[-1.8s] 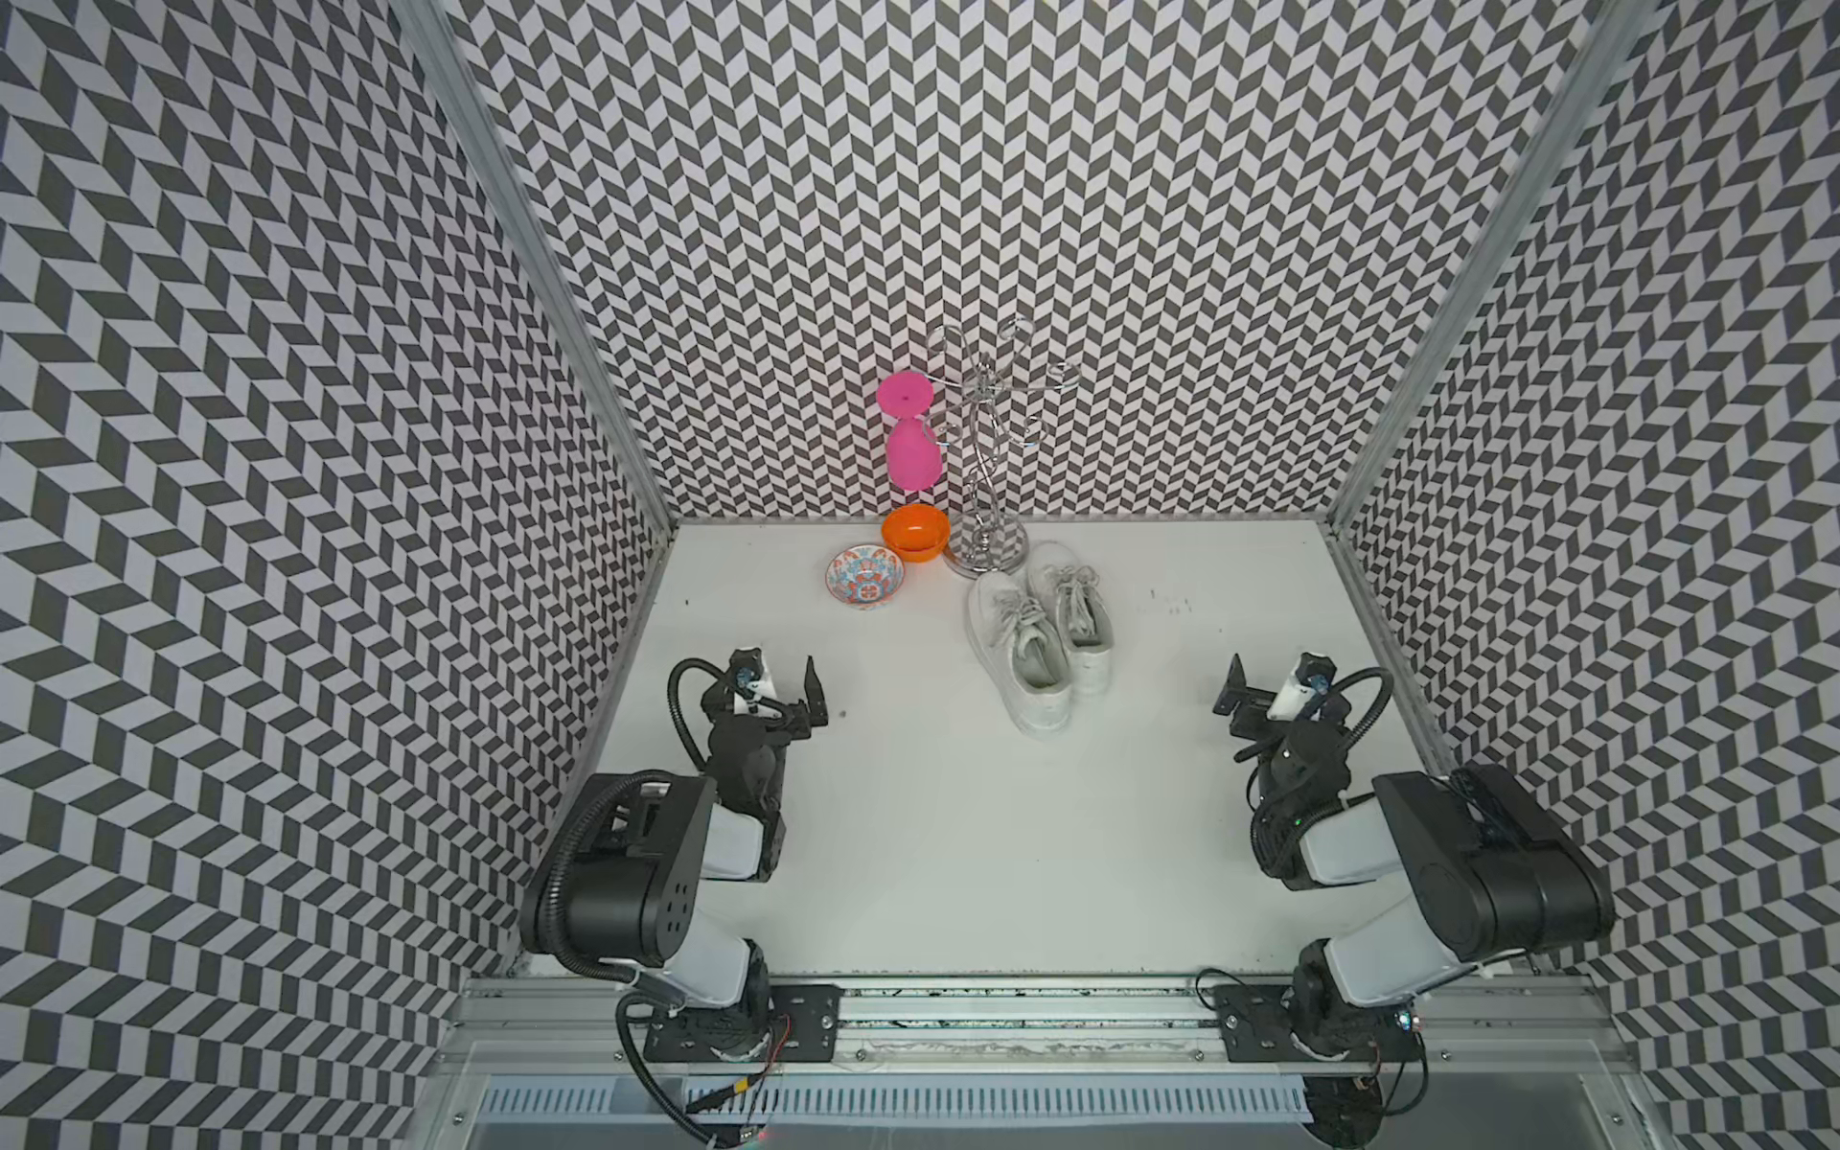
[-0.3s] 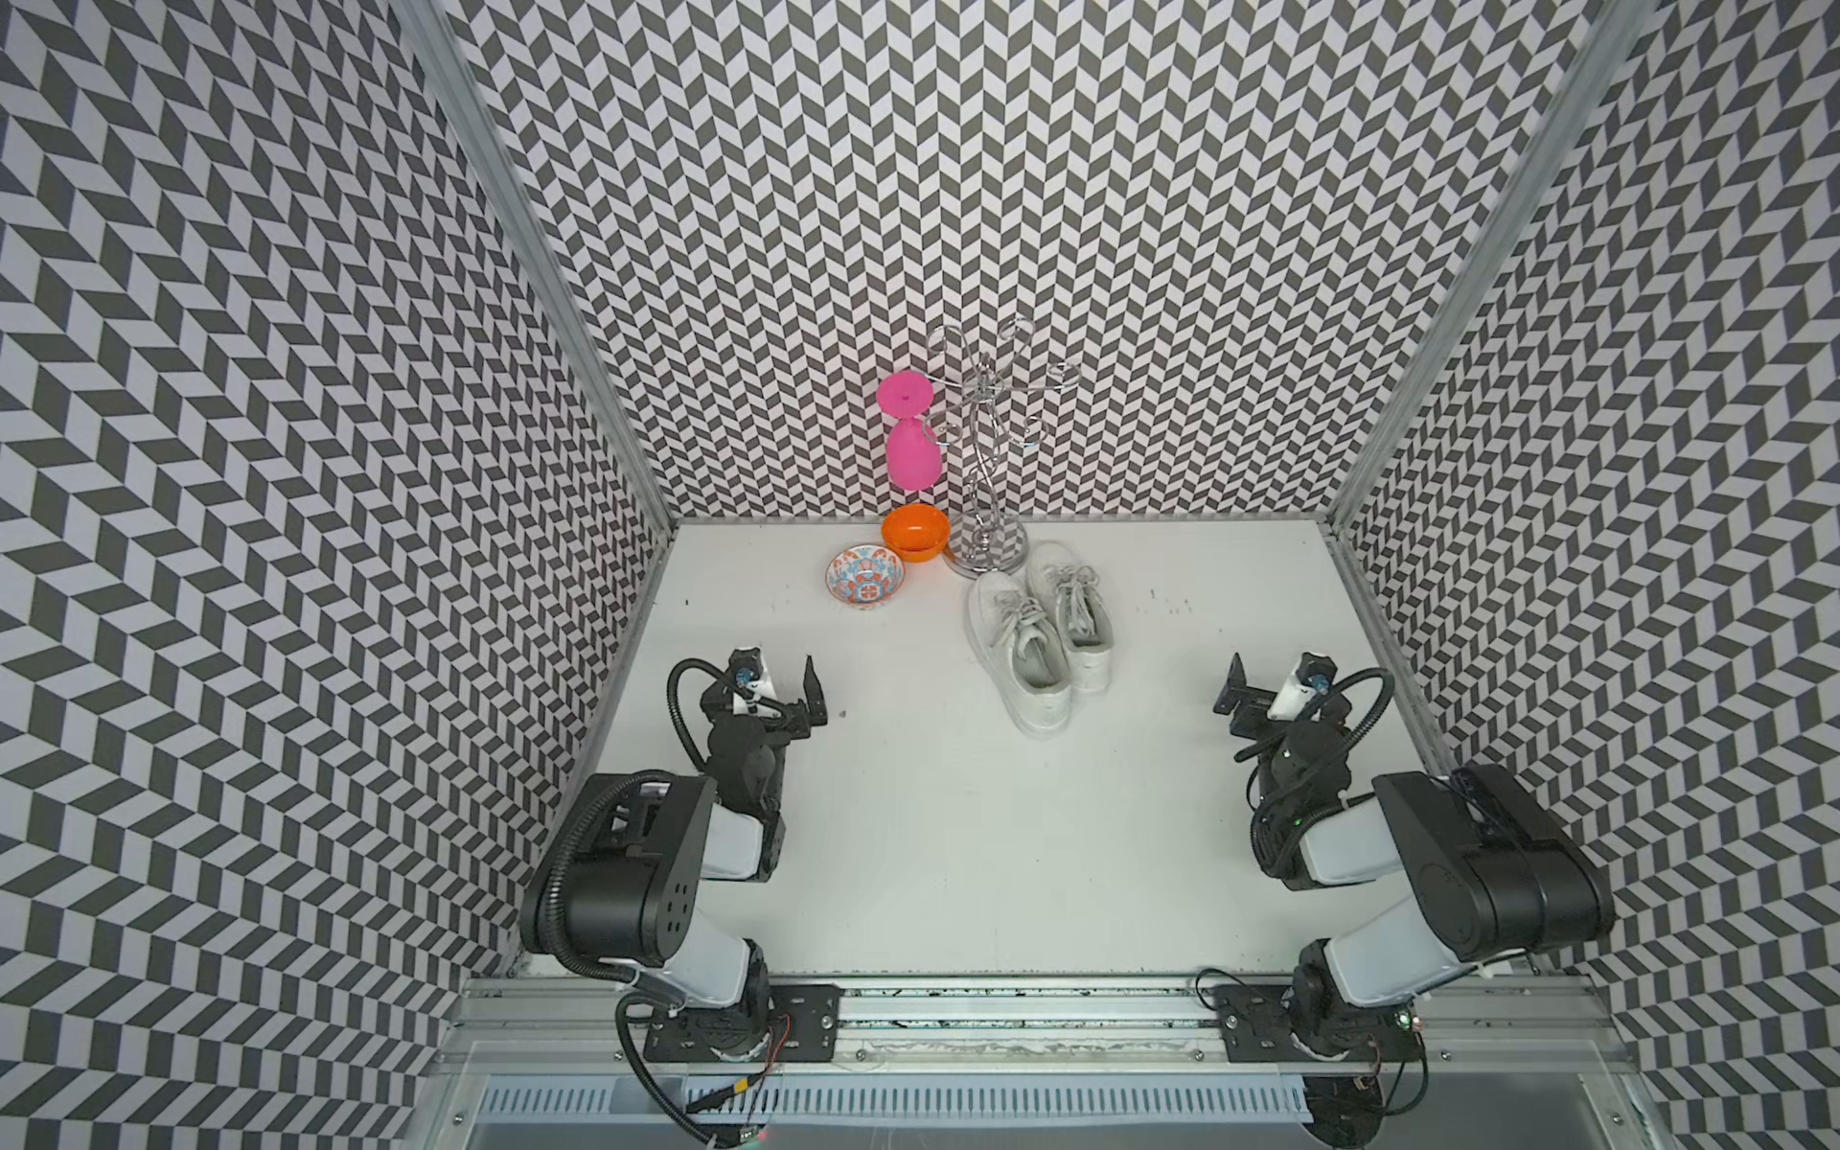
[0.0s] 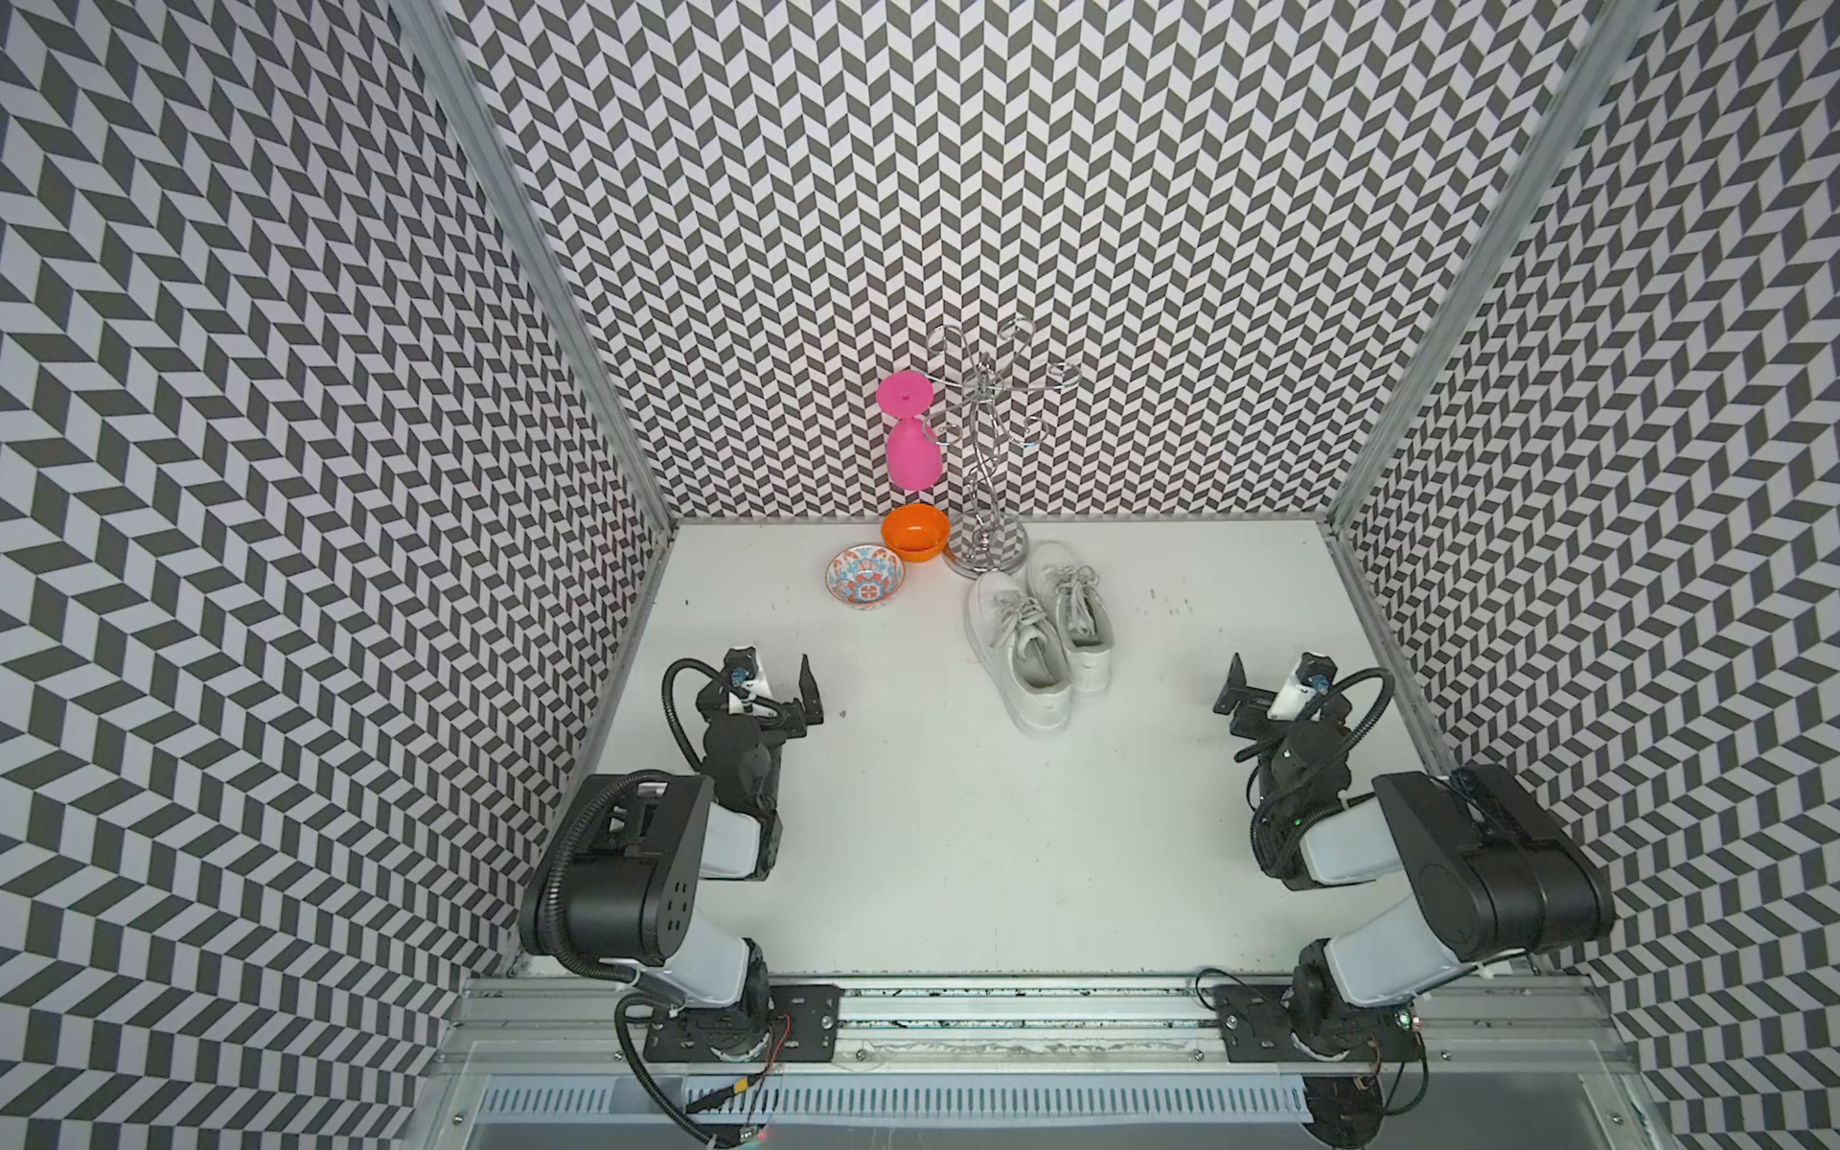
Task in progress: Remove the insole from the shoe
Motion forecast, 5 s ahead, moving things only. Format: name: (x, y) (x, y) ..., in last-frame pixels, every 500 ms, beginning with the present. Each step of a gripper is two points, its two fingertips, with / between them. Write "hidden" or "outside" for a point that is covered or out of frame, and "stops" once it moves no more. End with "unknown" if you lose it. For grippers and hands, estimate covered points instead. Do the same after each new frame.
white sneaker: (1021, 650) (1021, 650) (1021, 650) (1022, 650) (1025, 650) (1022, 656) (989, 701) (998, 763) stops
robot's left gripper: (734, 665)/(806, 660) (772, 608)/(851, 609) (788, 612)/(850, 586) (939, 662)/(1002, 658) (992, 673)/(1038, 672) (1006, 667)/(1024, 667) (965, 701)/(969, 702) (965, 785)/(968, 787) stops
robot's right gripper: (1235, 656)/(1310, 672) (1247, 617)/(1326, 632) (1236, 595)/(1293, 615) (1154, 633)/(1209, 642) (1123, 658)/(1186, 658) (1112, 667)/(1175, 663) (1094, 684)/(1155, 674) (1034, 752)/(1076, 721) (1005, 769)/(1032, 744) (1010, 773)/(1031, 756) (1014, 769)/(1024, 760)

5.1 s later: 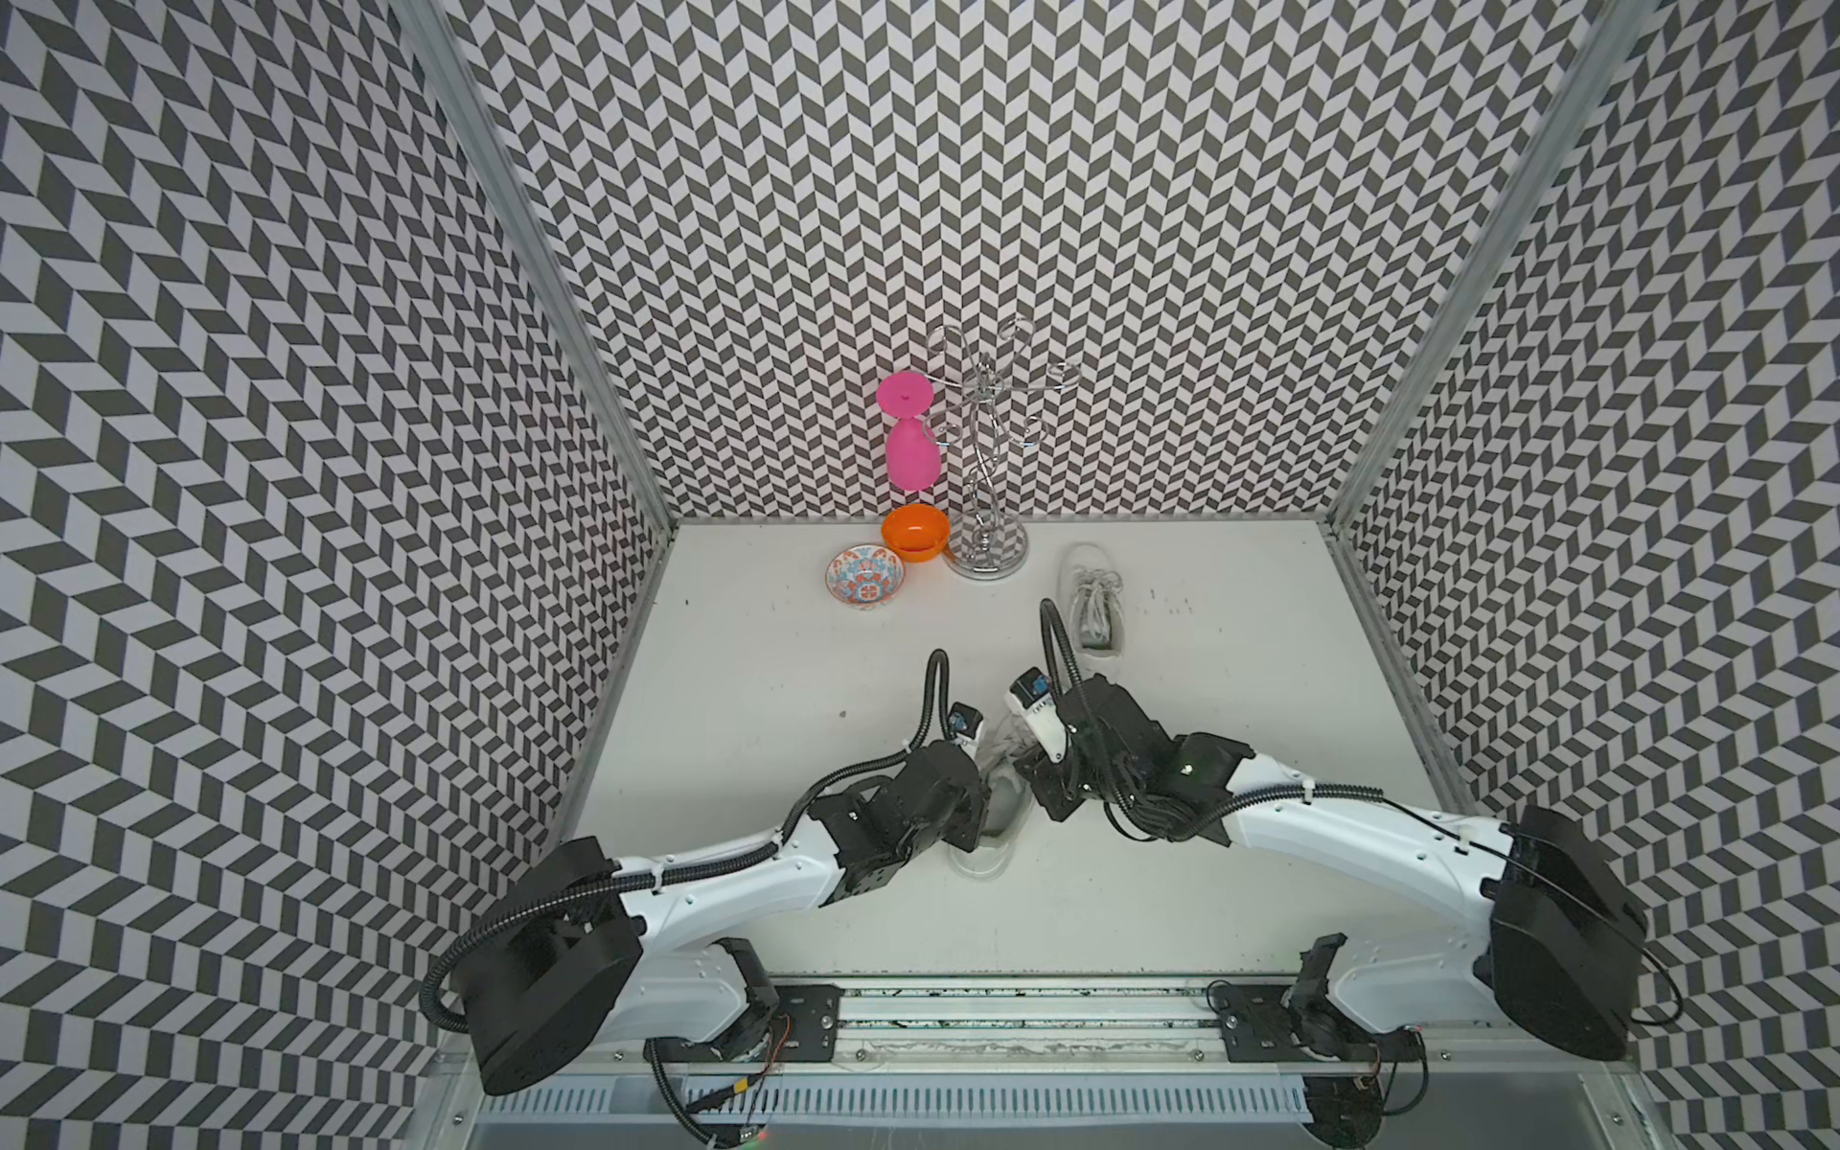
robot's right gripper: (1014, 767)/(1023, 760) (1017, 763)/(1019, 762) (1036, 735)/(1038, 733) (1069, 712)/(1071, 711) (1156, 659)/(1158, 659) (1161, 683)/(1163, 683) (1119, 708)/(1164, 705) (1026, 720)/(1059, 710) (1021, 742)/(1048, 737) stops

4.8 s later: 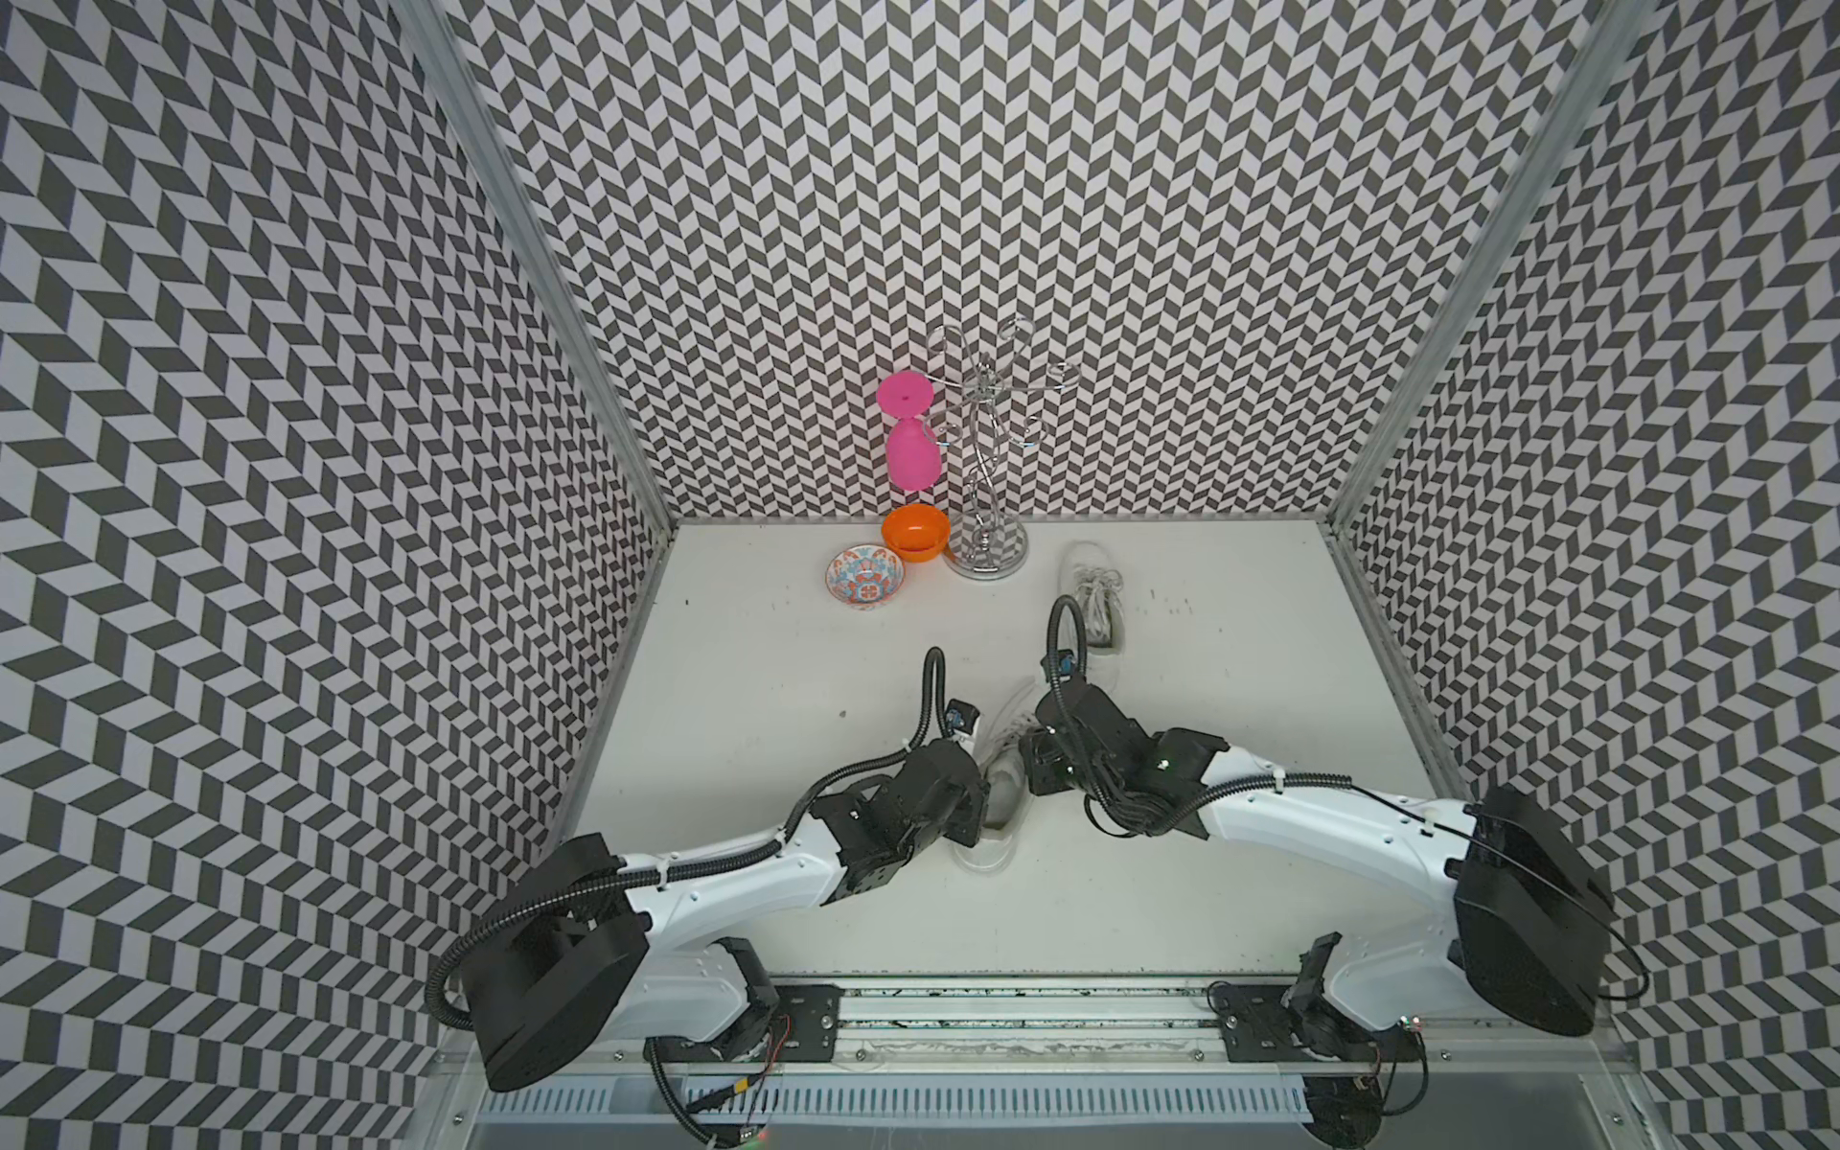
robot's right gripper: (1019, 745)/(1041, 742) (1028, 740)/(1037, 738) (1039, 732)/(1041, 731) (1088, 718)/(1090, 718) (1201, 674)/(1203, 674) (1177, 684)/(1205, 688) (1048, 744)/(1096, 733) (1034, 739)/(1074, 730) (1046, 736)/(1080, 730) (1059, 724)/(1097, 721) (1051, 717)/(1104, 712)

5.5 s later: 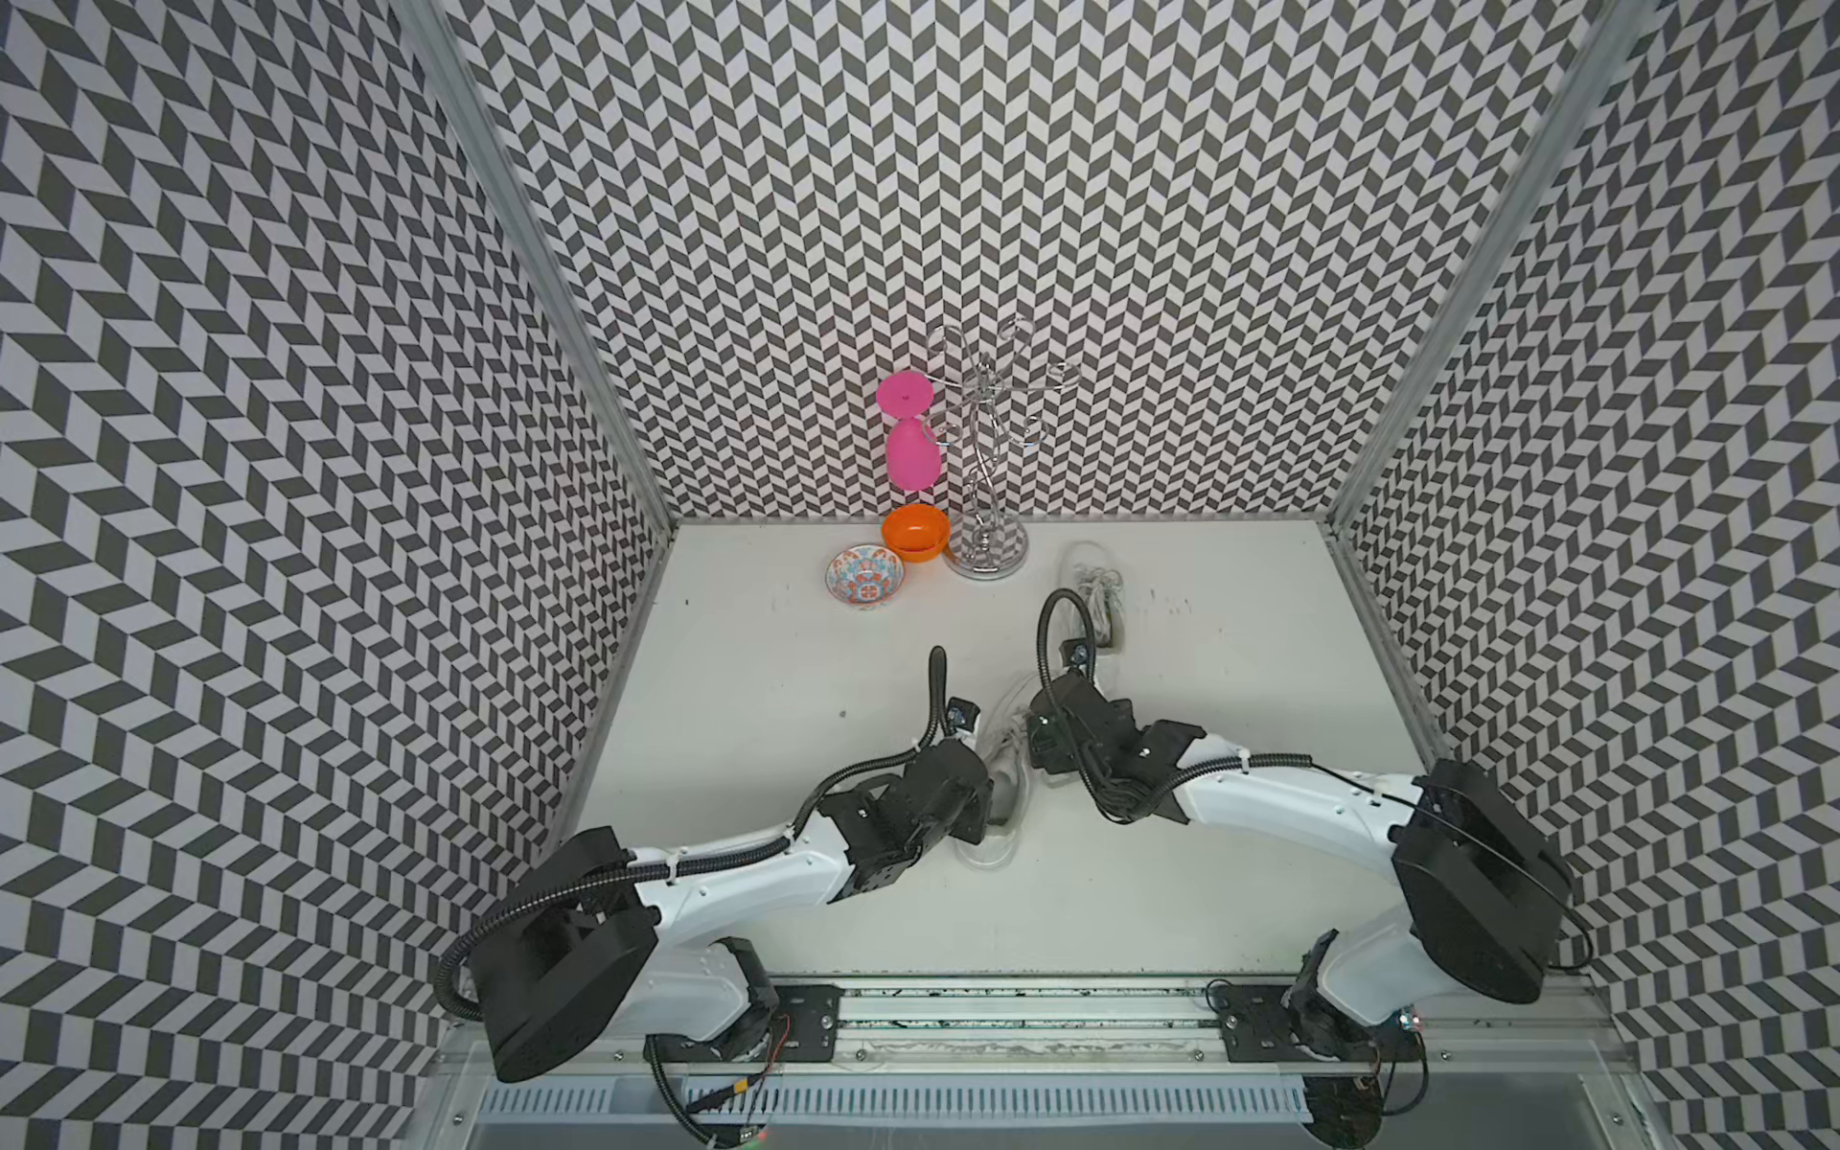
robot's right gripper: (1035, 721)/(1096, 713) (1038, 705)/(1095, 698) (1031, 691)/(1094, 684) (1037, 718)/(1097, 710) (1040, 739)/(1092, 732) (1060, 748)/(1112, 743) (1079, 685)/(1141, 691) (1129, 640)/(1201, 654) (1187, 610)/(1257, 635) (1238, 601)/(1303, 635) (1095, 691)/(1162, 695)

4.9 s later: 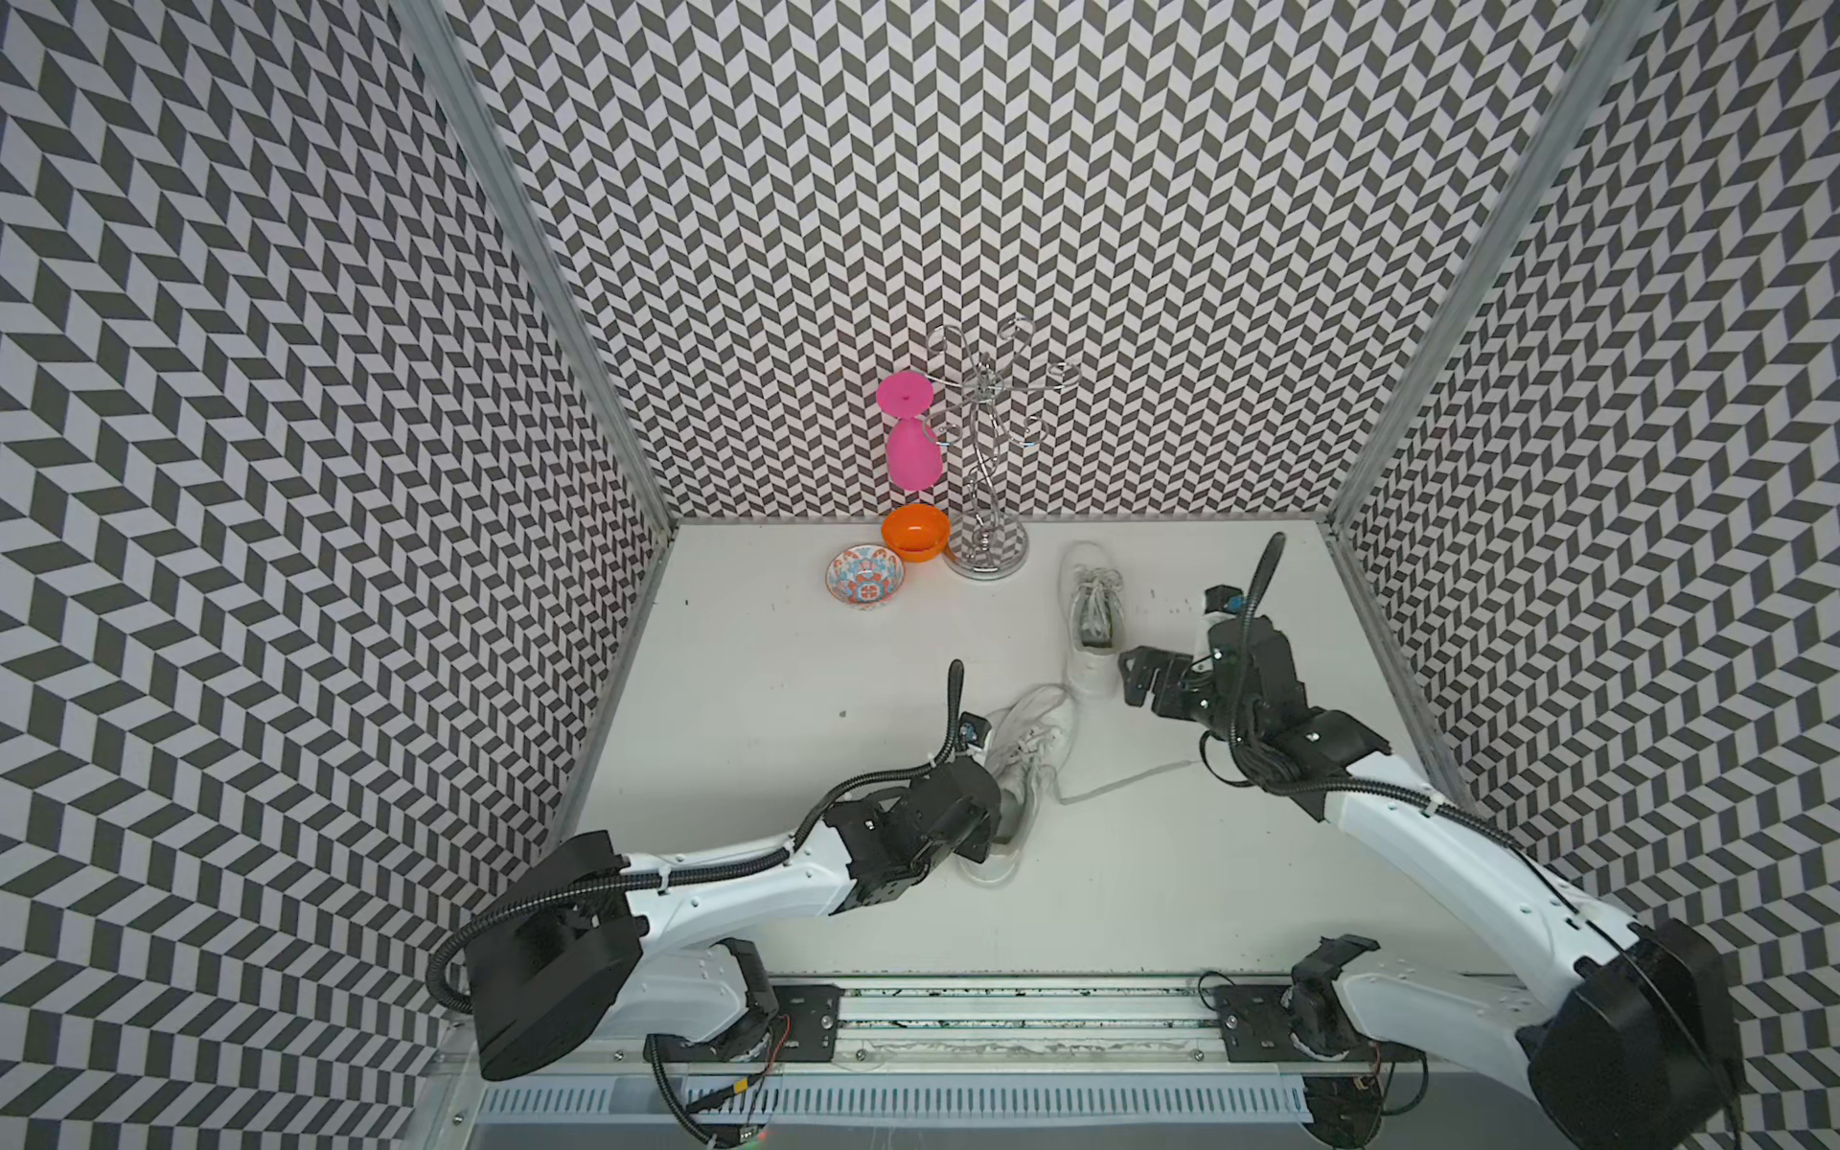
robot's left gripper: (979, 792)/(982, 793) (968, 780)/(1000, 794) (987, 763)/(1017, 777) (995, 758)/(1000, 760) (986, 762)/(991, 763) (984, 766)/(989, 768) (977, 769)/(982, 770) (978, 770)/(983, 771) (990, 780)/(994, 781) (984, 771)/(1018, 786) (979, 770)/(1021, 789)
robot's right gripper: (1122, 658)/(1190, 668) (1035, 770)/(1093, 761) (1033, 777)/(1072, 771) (1043, 769)/(1060, 767) (1056, 763)/(1065, 763) (1028, 783)/(1075, 764) (1023, 801)/(1071, 769) (1001, 811)/(1061, 770) (1017, 748)/(1080, 727) stops

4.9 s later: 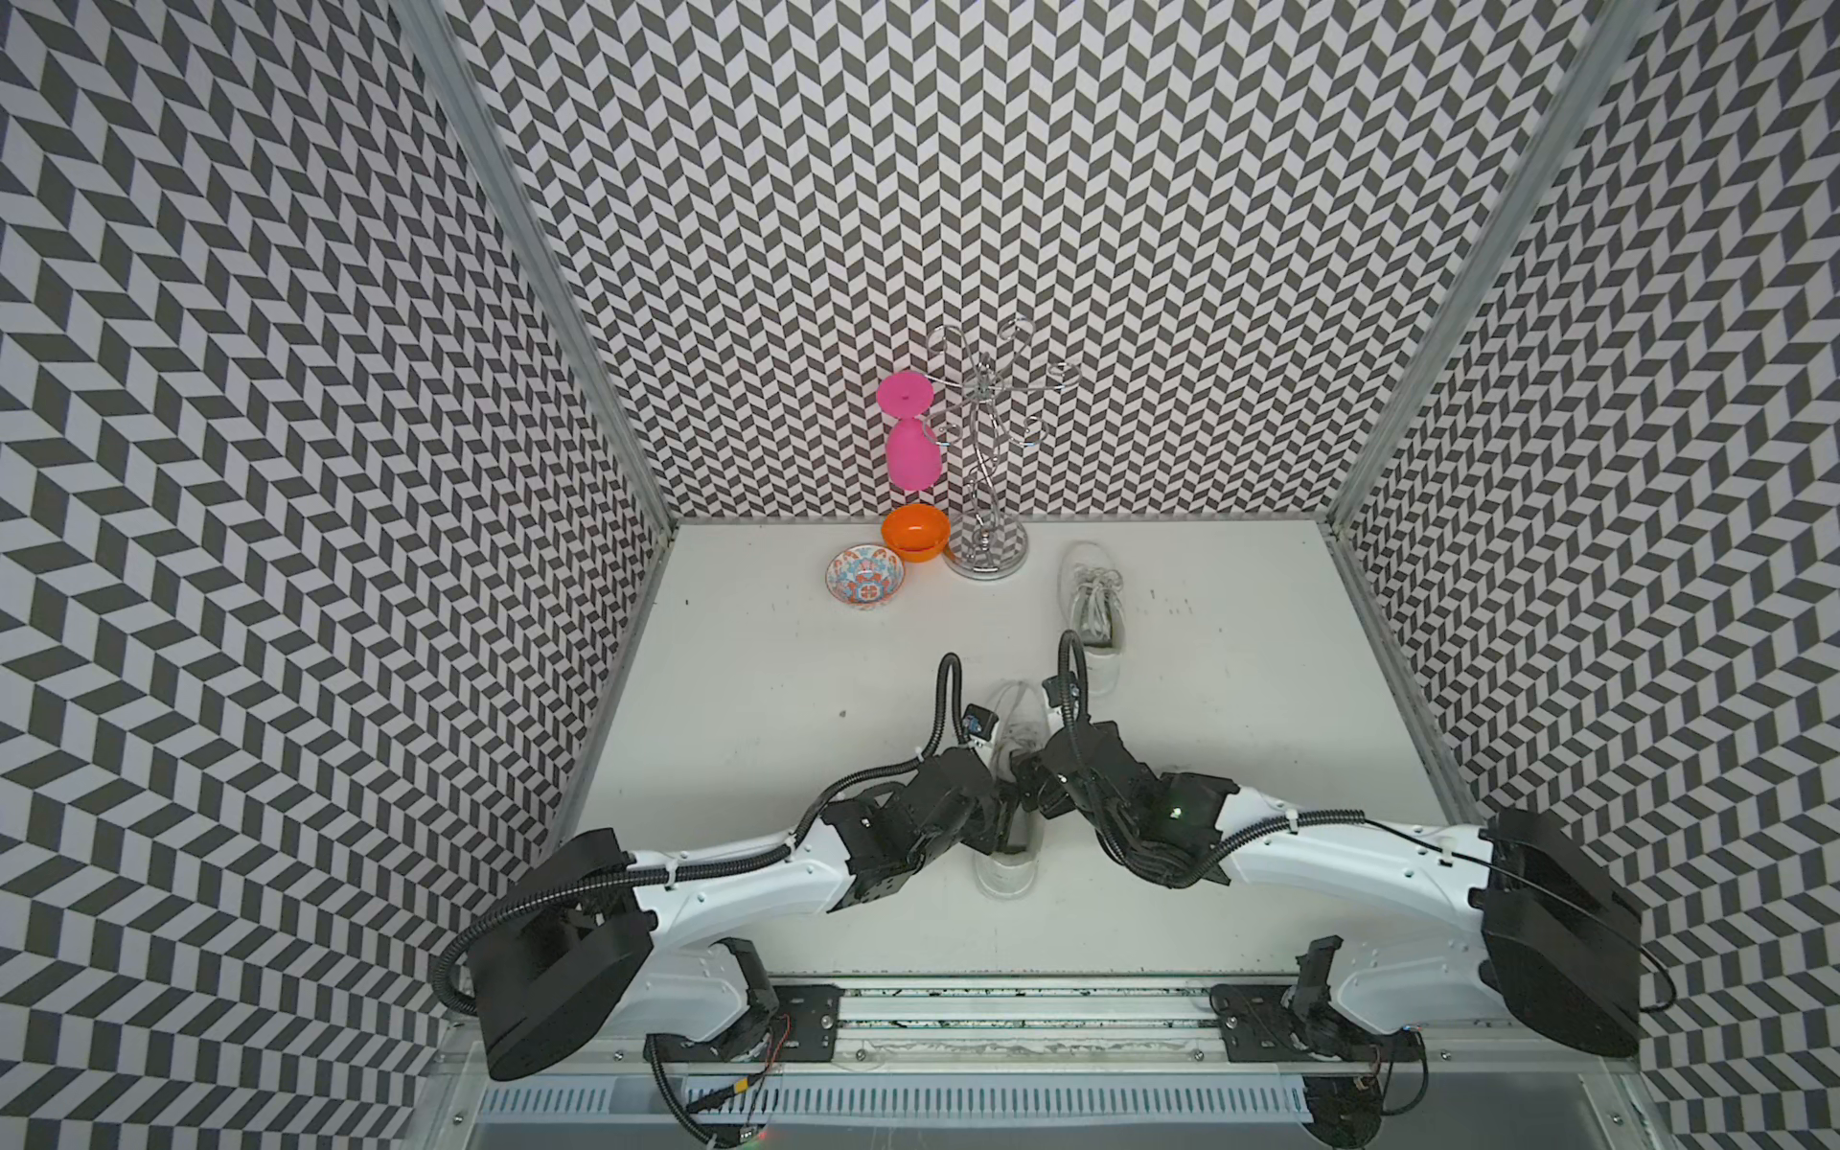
robot's left gripper: (978, 774)/(1023, 794) (994, 755)/(1014, 763) (988, 745)/(995, 747) (983, 742)/(989, 743) (984, 759)/(991, 761) (991, 764)/(998, 765) (990, 770)/(996, 772) stops
robot's right gripper: (1011, 754)/(1071, 732) (1016, 761)/(1076, 741) (1020, 763)/(1076, 742) (996, 794)/(1031, 778) (1001, 793)/(1035, 783) (1016, 781)/(1047, 768) (1018, 817)/(1042, 806) (999, 847)/(1022, 838) (1006, 828)/(1028, 824) (1010, 806)/(1034, 803) (990, 799)/(1012, 795)

